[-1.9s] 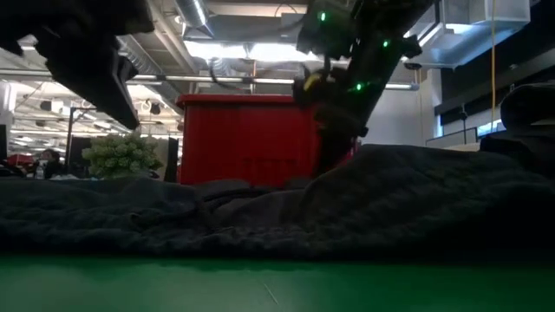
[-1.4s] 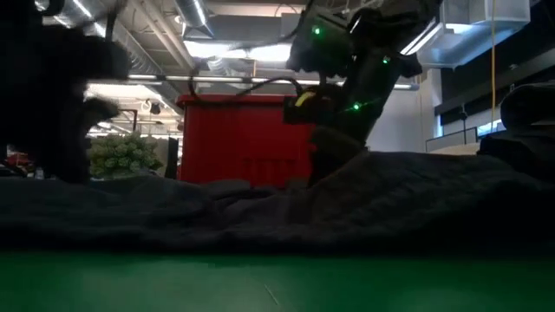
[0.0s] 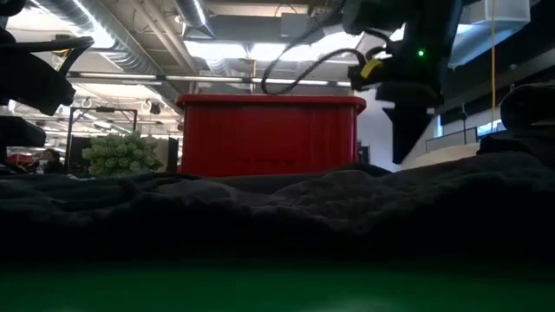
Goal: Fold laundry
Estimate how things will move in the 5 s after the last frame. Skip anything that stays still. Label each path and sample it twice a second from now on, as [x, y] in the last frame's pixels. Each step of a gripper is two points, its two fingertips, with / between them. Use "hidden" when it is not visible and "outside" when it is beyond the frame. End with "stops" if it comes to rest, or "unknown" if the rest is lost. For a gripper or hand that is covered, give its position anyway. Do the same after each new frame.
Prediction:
left gripper: outside [0, 168]/[6, 166] [129, 160]/[135, 157] [122, 181]/[129, 179] [111, 194]/[118, 194] [141, 183]/[147, 180] [204, 131]/[210, 127] [248, 152]/[253, 149] [269, 182]/[275, 179] [261, 189]/[268, 187] [258, 186]/[264, 184]
right gripper: [394, 162]/[400, 164] [322, 142]/[328, 145] [303, 166]/[309, 168] [334, 182]/[341, 184] [360, 193]/[367, 195] [341, 149]/[345, 151] [330, 137]/[335, 141] [328, 130]/[332, 135] [327, 125]/[331, 131] [327, 125]/[331, 131] [330, 129]/[334, 134]

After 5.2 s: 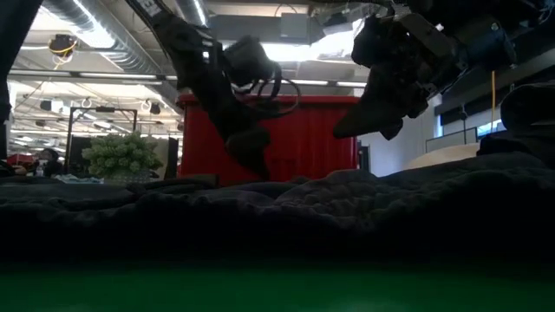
dark shorts with white logo: [282, 218] [282, 218] [282, 218] [282, 218] [281, 216] [280, 212] [279, 209] stops
left gripper: [264, 180]/[269, 178] [233, 163]/[238, 161] [251, 162]/[256, 159] [261, 155]/[268, 152] [261, 169]/[267, 166] [249, 165]/[255, 163] [238, 161]/[244, 159] [234, 139]/[239, 137] [230, 117]/[235, 114] [157, 135]/[165, 132] [80, 175]/[91, 173]
right gripper: [332, 132]/[336, 137] [356, 159]/[362, 164] [363, 167]/[368, 172] [361, 167]/[366, 171] [360, 167]/[366, 171] [362, 168]/[367, 172] [363, 169]/[369, 173] [362, 169]/[368, 173] [362, 168]/[367, 172] [339, 135]/[343, 140] [360, 181]/[368, 185]

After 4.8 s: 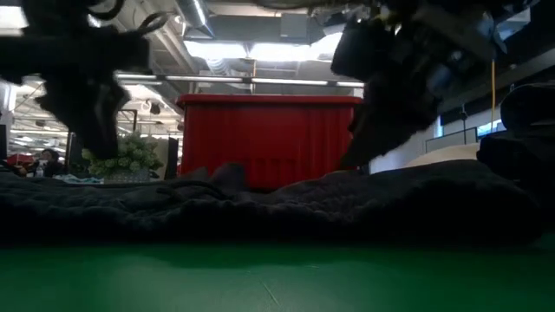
dark shorts with white logo: [275, 207] [275, 212] [271, 212] [269, 212] [251, 207] [230, 201] [230, 201] [226, 201] [274, 210] [293, 216] [295, 217]
left gripper: [103, 159]/[114, 157] [45, 199]/[56, 197] [89, 141]/[97, 136] [78, 183]/[90, 179] [46, 199]/[57, 197] [26, 198]/[38, 195] [82, 183]/[95, 180] [67, 193]/[80, 190] [12, 193]/[26, 190] [33, 145]/[63, 149] [148, 137]/[161, 132]
right gripper: [336, 168]/[342, 172] [397, 201]/[407, 205] [353, 156]/[360, 160] [343, 144]/[350, 148] [390, 191]/[403, 194] [395, 200]/[407, 203] [278, 137]/[285, 142] [289, 195]/[300, 200] [375, 209]/[387, 213] [383, 189]/[393, 192] [362, 172]/[371, 175]

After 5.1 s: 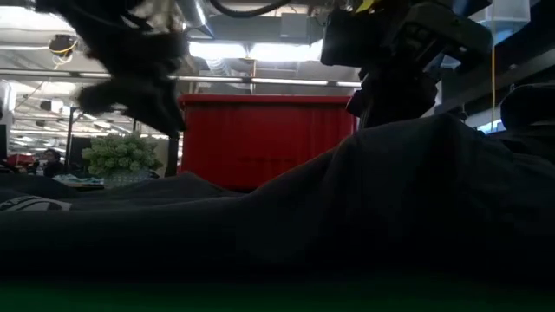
dark shorts with white logo: [295, 217] [295, 217] [292, 221] [281, 240] [279, 243] stops
left gripper: [175, 138]/[183, 130] [196, 159]/[203, 153] [146, 193]/[162, 191] [103, 188]/[128, 185] [134, 174]/[150, 172] [161, 191]/[172, 187] [165, 194]/[174, 192] [162, 187]/[170, 185] [150, 153]/[157, 150] [137, 119]/[144, 115] [134, 113]/[141, 108]
right gripper: [358, 169]/[366, 172] [355, 165]/[362, 169] [354, 165]/[362, 169] [356, 169]/[363, 172] [353, 173]/[359, 177] [356, 174]/[362, 177] [368, 174]/[374, 177] [363, 177]/[369, 180] [355, 124]/[361, 128] [348, 70]/[352, 75] [344, 55]/[349, 62]

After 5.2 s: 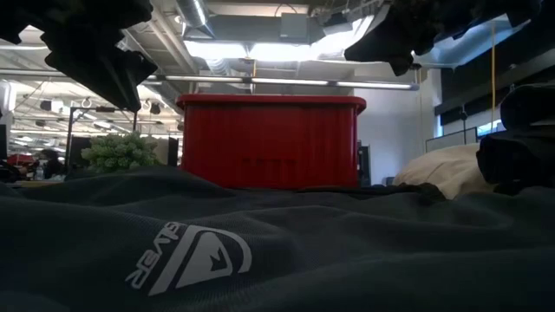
left gripper: [134, 113]/[140, 108] [134, 112]/[140, 107] [136, 110]/[143, 106] [151, 95]/[158, 91] [167, 79]/[174, 74] outside outside outside outside [4, 178]/[102, 139] [38, 149]/[120, 122]
right gripper: [343, 54]/[348, 60] [341, 67]/[345, 73] [341, 76]/[346, 82] [342, 80]/[348, 85] [343, 81]/[348, 87] [342, 77]/[346, 83] stops

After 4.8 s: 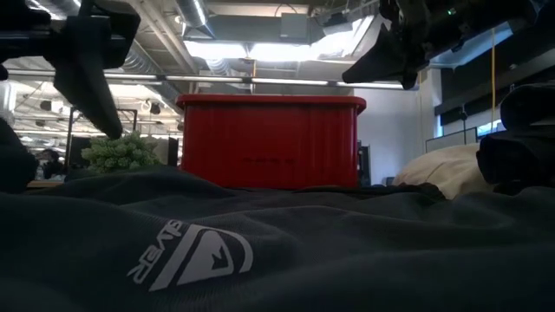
left gripper: [31, 166]/[118, 138] [49, 122]/[123, 99] outside outside outside outside [0, 191]/[43, 182] [3, 200]/[54, 194] [1, 205]/[23, 200] [0, 198]/[7, 194] [0, 192]/[2, 188]

